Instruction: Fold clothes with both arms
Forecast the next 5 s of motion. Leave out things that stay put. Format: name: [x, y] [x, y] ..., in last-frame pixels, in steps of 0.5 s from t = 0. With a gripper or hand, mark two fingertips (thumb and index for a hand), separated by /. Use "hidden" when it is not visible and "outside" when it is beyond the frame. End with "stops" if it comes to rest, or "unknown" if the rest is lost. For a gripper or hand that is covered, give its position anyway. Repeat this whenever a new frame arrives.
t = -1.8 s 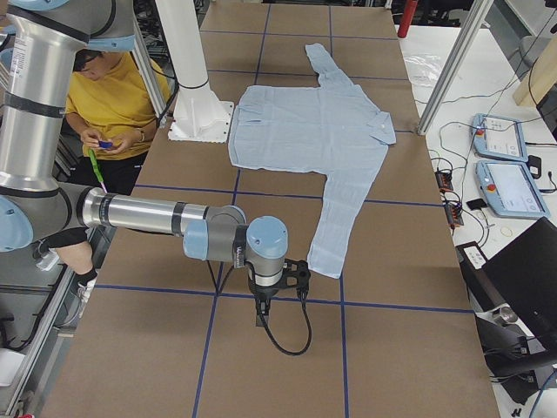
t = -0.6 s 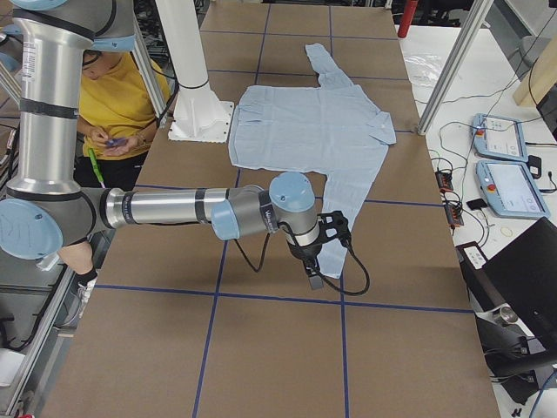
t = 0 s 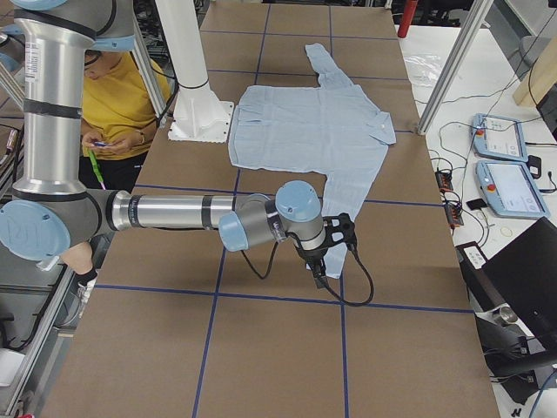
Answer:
light blue shirt: [316, 141] [316, 141] [316, 141] [316, 141] [316, 141] [316, 140] [316, 140] [315, 138] [314, 134] [313, 129] [312, 128]
hand on the left: [100, 139]/[99, 145] outside outside outside outside outside outside outside outside [128, 155]/[131, 164] [133, 161]/[136, 169]
hand on the right: [110, 142]/[97, 151] [111, 138]/[105, 147] [120, 139]/[115, 148] outside outside outside outside outside outside outside outside
robot's right gripper: [318, 253]/[324, 283] [331, 253]/[333, 279] [336, 255]/[337, 277] [337, 258]/[339, 279] [336, 263]/[337, 282] [336, 267]/[337, 279] [338, 264]/[338, 264] [353, 213]/[353, 213] [356, 146]/[356, 146] [353, 111]/[353, 111] [347, 99]/[347, 99]

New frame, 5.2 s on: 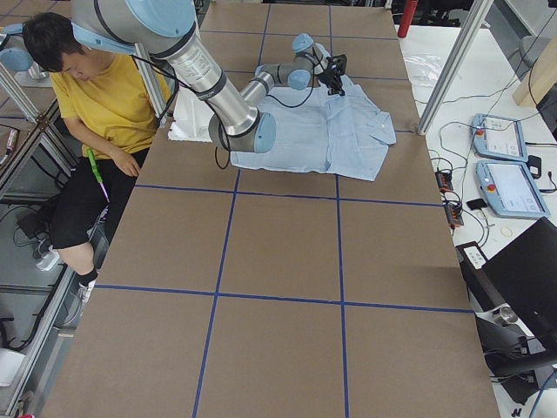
hand on the left: [137, 165]/[139, 173] [137, 163]/[140, 171] [137, 162]/[141, 169] outside outside outside outside outside [93, 162]/[92, 170] [94, 166]/[93, 175] [92, 166]/[91, 176]
robot's left gripper: outside outside outside/[325, 2] [320, 19]/[315, 24] [312, 37]/[309, 42] [309, 44]/[306, 48] [309, 46]/[306, 50] [308, 47]/[307, 49] [308, 48]/[308, 49] [308, 48]/[308, 48] [317, 44]/[317, 44]
robot's right gripper: [342, 94]/[342, 94] [347, 87]/[344, 98] [376, 106]/[374, 122] [374, 153]/[379, 174] [356, 175]/[362, 198] [351, 177]/[357, 200] stops

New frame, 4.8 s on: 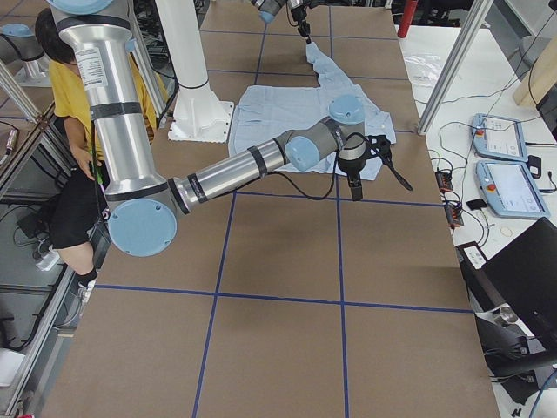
green-handled reacher tool: [100, 192] [91, 201] [88, 221] stops
hand on the left: [94, 170]/[94, 179] [88, 160]/[85, 169] [93, 172]/[88, 182] stops
hand on the right: outside [97, 167]/[93, 178] [101, 173]/[97, 184] [102, 173]/[98, 186] [101, 172]/[98, 188] [101, 171]/[98, 189] [100, 169]/[98, 187] stops
robot's left gripper: [311, 45]/[311, 45] [332, 49]/[332, 49] [345, 70]/[345, 70] [335, 107]/[335, 107] [315, 128]/[315, 129] [311, 119]/[305, 123] [309, 94]/[300, 99] [297, 74]/[290, 80] [275, 81]/[271, 88] [262, 83]/[258, 92] [254, 85]/[251, 93]
robot's right gripper: [351, 176]/[356, 199] [352, 175]/[357, 198] [352, 174]/[357, 197] [353, 174]/[358, 196] [354, 172]/[358, 195] [345, 156]/[346, 178] [317, 137]/[314, 157] [271, 137]/[265, 155] [254, 140]/[248, 157] stops

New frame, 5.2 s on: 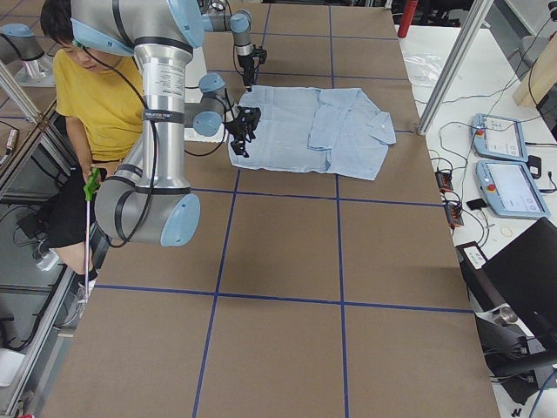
robot's right gripper: [254, 140]/[248, 157] [254, 140]/[248, 157] [254, 140]/[248, 157] [254, 141]/[248, 159] [250, 149]/[243, 166] [244, 157]/[239, 169] [237, 158]/[233, 169] [236, 162]/[233, 171] [236, 163]/[233, 171] [237, 166]/[235, 169] [240, 165]/[240, 165]

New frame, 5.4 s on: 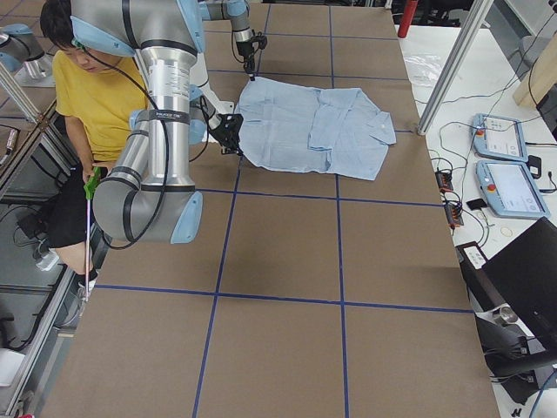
robot's left gripper: [252, 80]/[252, 80] [235, 48]/[235, 48] [250, 54]/[250, 54] [292, 53]/[292, 53] [318, 62]/[318, 62] [331, 79]/[331, 79] [333, 87]/[333, 87] [332, 87]/[332, 88] [326, 79]/[324, 87] [306, 79]/[302, 86] [293, 83]/[288, 89]
robot's right gripper: [240, 151]/[240, 151] [220, 123]/[220, 123] [240, 113]/[240, 114] [285, 107]/[285, 107] [321, 124]/[321, 124] [337, 150]/[337, 150] [338, 158]/[338, 158] [338, 157]/[337, 159] [340, 148]/[336, 162] stops

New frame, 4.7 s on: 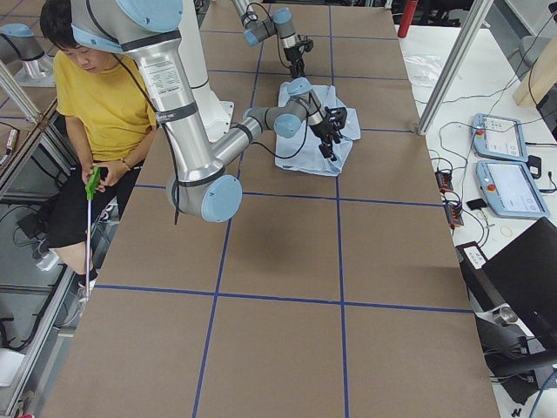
light blue shirt: [314, 130] [314, 130] [314, 128] [315, 123] [322, 116] [333, 107] [341, 100] stops
robot's left gripper: [301, 81]/[296, 88] [290, 84]/[285, 90] [285, 90]/[284, 92] [290, 82]/[290, 82] [328, 63]/[328, 63] [367, 65]/[367, 65] [382, 65]/[381, 68] [375, 55]/[370, 66] stops
robot's right gripper: [338, 144]/[335, 160] [338, 145]/[335, 161] [338, 145]/[335, 161] [338, 145]/[334, 160] [338, 144]/[334, 160] [337, 143]/[334, 159] [338, 138]/[334, 154] [343, 123]/[335, 137] [340, 116]/[330, 128] stops

